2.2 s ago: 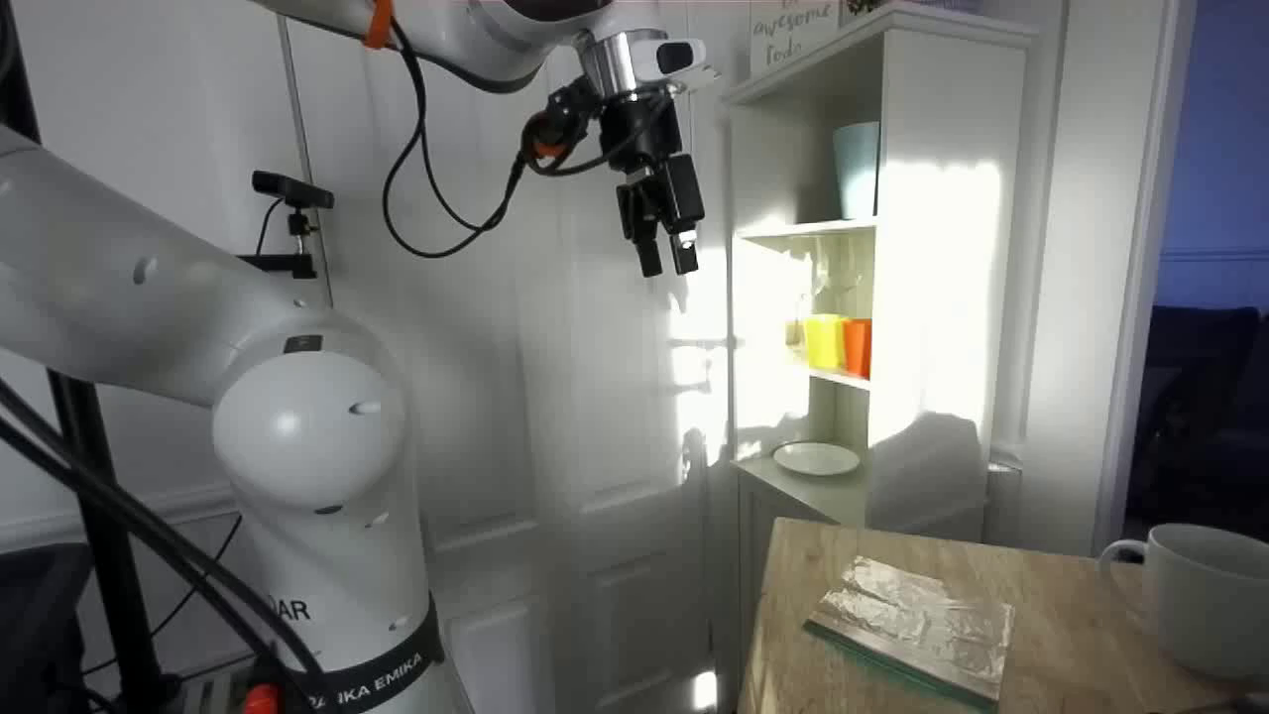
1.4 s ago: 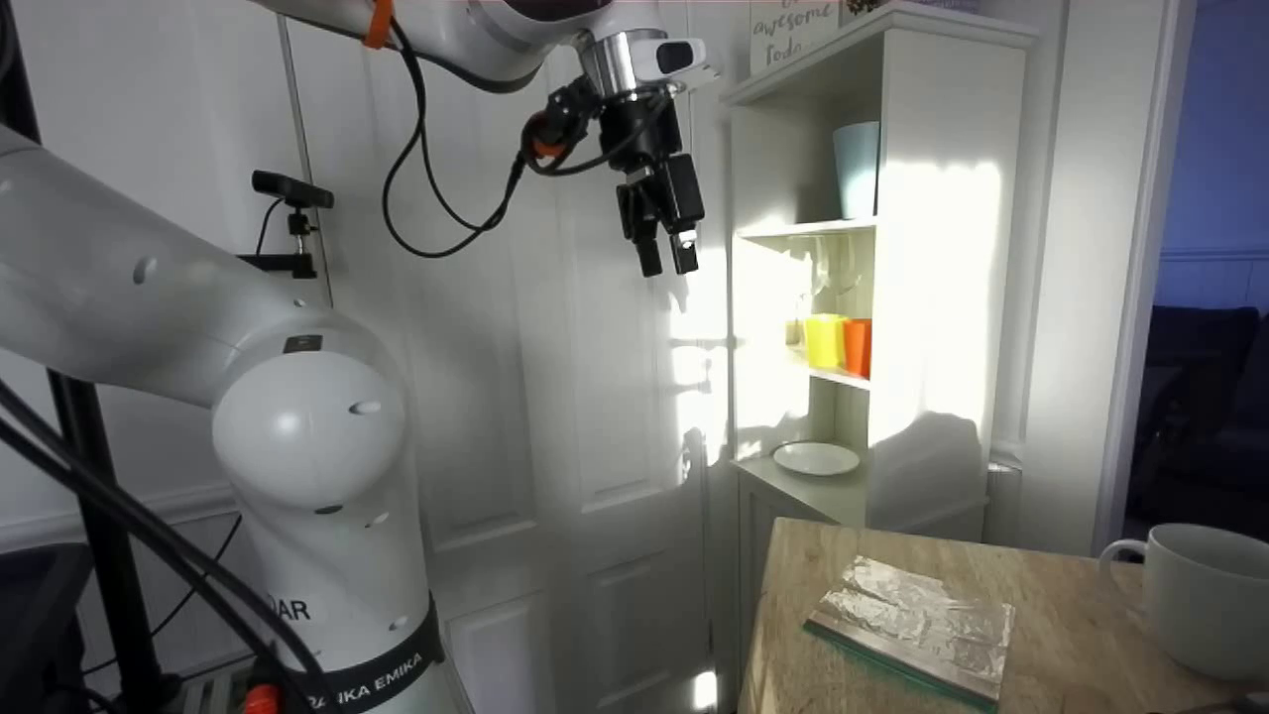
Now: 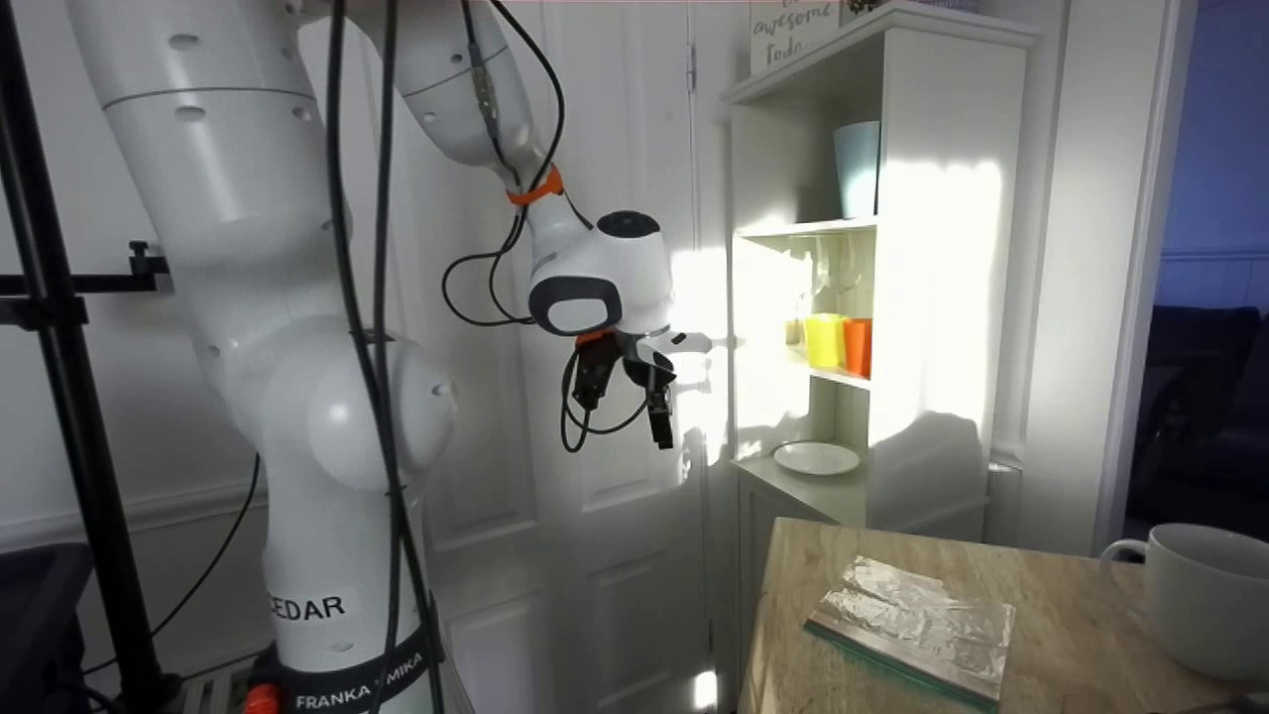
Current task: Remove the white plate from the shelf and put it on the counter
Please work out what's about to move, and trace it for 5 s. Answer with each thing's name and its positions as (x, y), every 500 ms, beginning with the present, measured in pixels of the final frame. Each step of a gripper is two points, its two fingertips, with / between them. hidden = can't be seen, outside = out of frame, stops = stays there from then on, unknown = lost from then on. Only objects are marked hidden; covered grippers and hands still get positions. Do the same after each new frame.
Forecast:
gripper: (666, 444)/(663, 404) (667, 449)/(662, 410) (669, 448)/(664, 409) (709, 458)/(706, 419) (749, 474)/(748, 433) (767, 482)/(765, 441) (785, 484)/(784, 442) (791, 489)/(792, 446) (788, 482)/(788, 452) (785, 473)/(785, 463) (792, 473)/(792, 472)

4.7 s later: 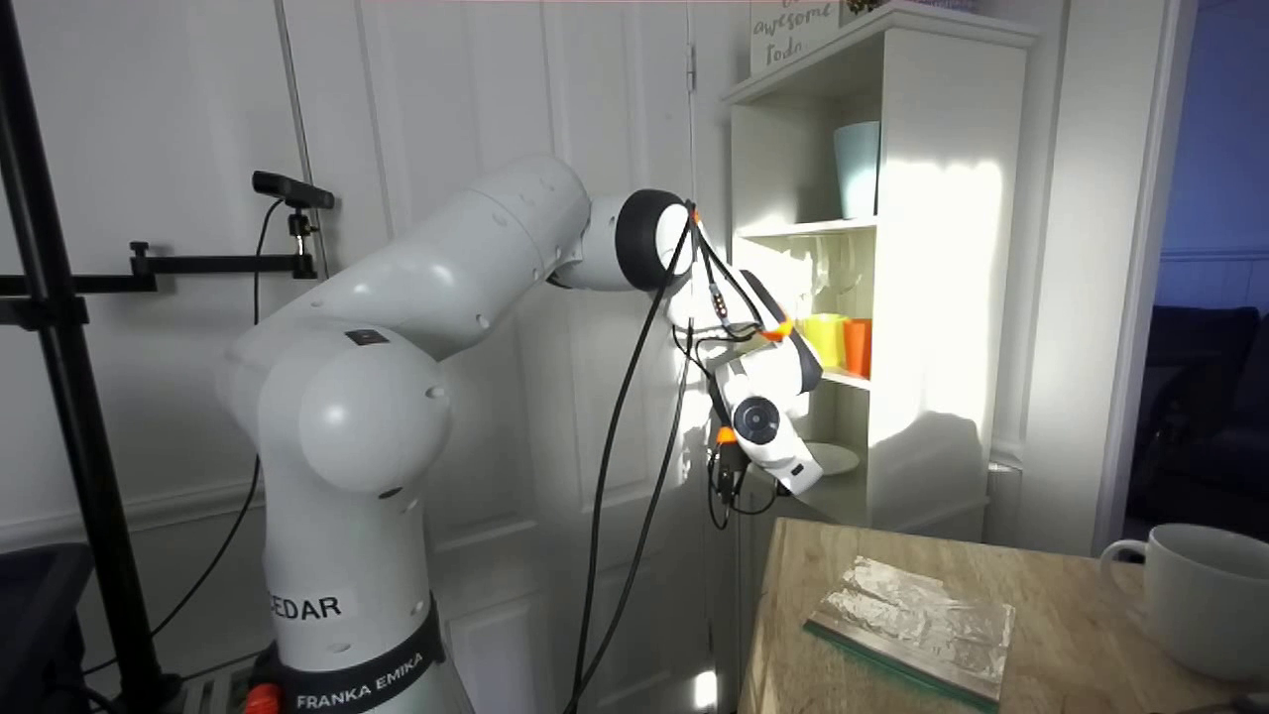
gripper: (786, 475)/(786, 467) (793, 473)/(793, 473) (793, 473)/(793, 473) (793, 478)/(793, 468) (793, 480)/(793, 449) (794, 481)/(794, 443) (795, 478)/(795, 437) (797, 473)/(797, 438) (800, 469)/(800, 452) stops

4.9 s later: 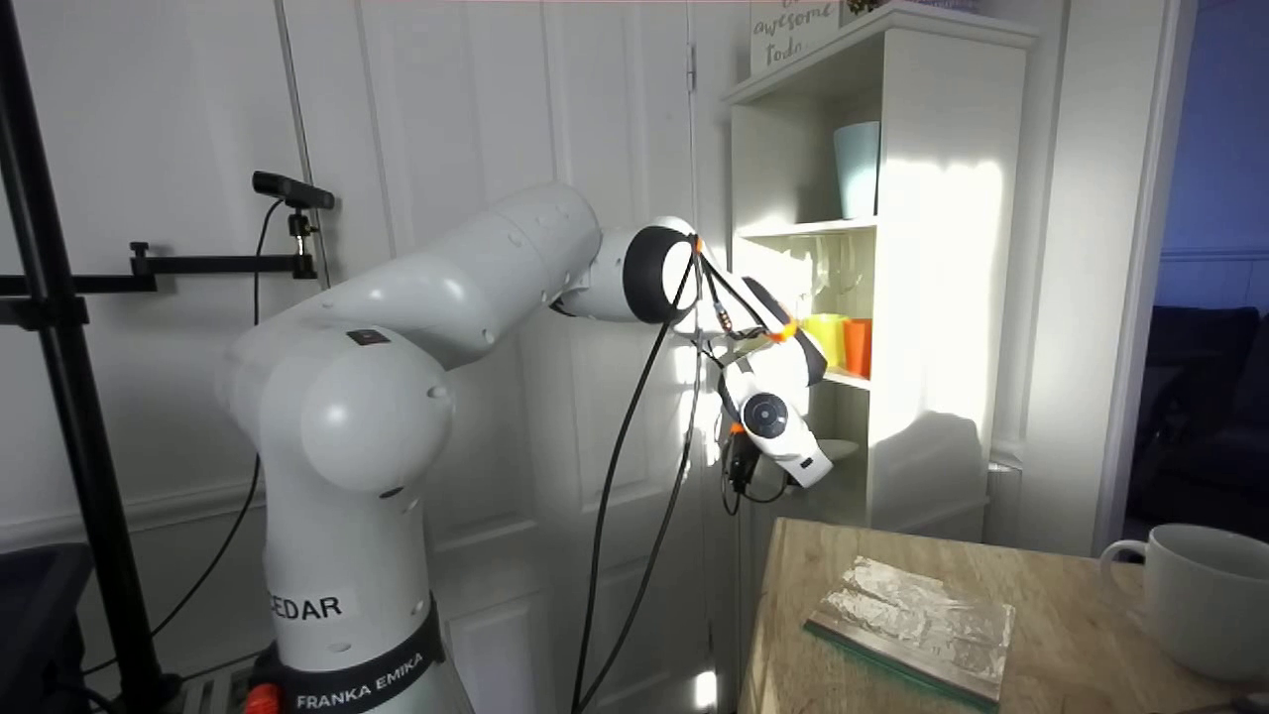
white plate: (815, 450) (819, 452) (787, 450) (737, 442) (720, 432) (720, 419) (730, 409) (777, 416) (866, 453) (912, 489) (928, 524)
gripper: (801, 462)/(801, 459) (812, 465)/(812, 462) (792, 462)/(793, 458) (756, 456)/(757, 453) (732, 441)/(732, 437) (709, 422)/(710, 418) (720, 420)/(722, 415) (753, 424)/(755, 419) (813, 448)/(816, 443) (872, 478)/(876, 472) (860, 509)/(865, 504)

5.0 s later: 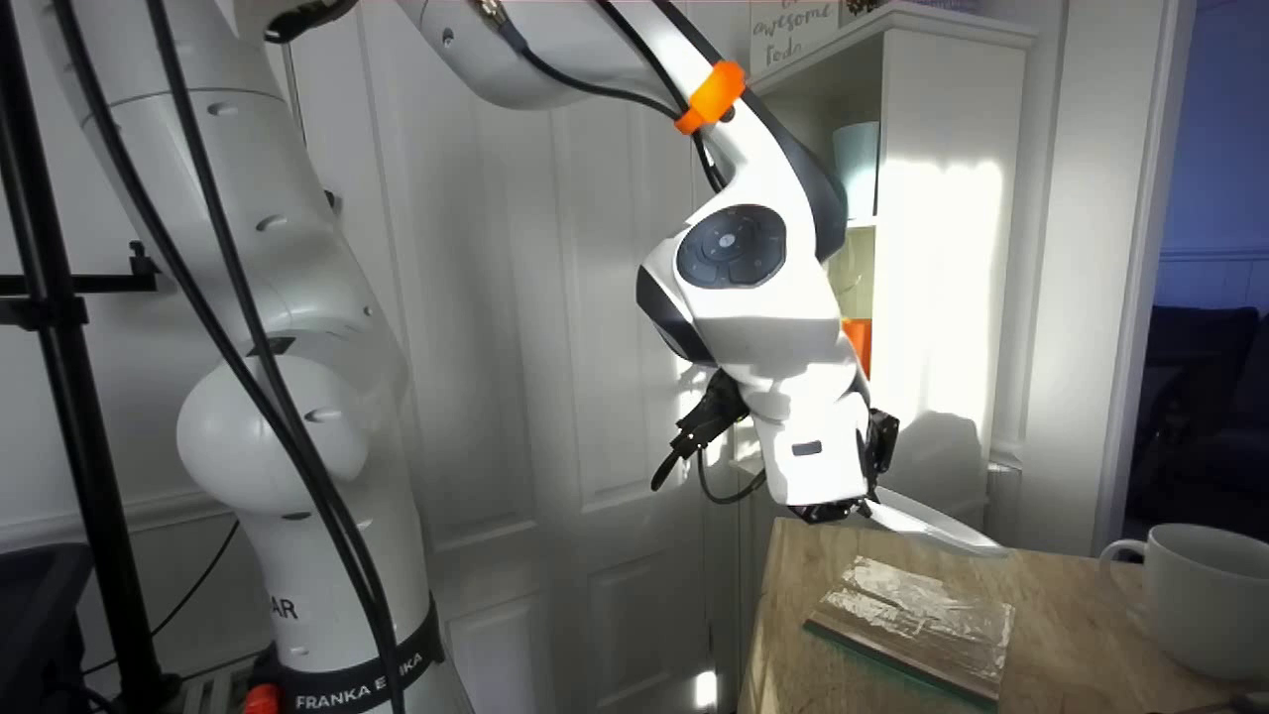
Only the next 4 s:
white plate: (928, 524) (979, 558) (1016, 592) (1011, 615) (999, 606) (988, 597) (991, 604) stops
gripper: (860, 509)/(865, 504) (903, 547)/(907, 541) (927, 595)/(931, 589) (930, 612)/(934, 606) (916, 603)/(920, 597) (913, 600)/(917, 594) (906, 632)/(928, 596) (909, 635)/(935, 590) (928, 600)/(958, 519)

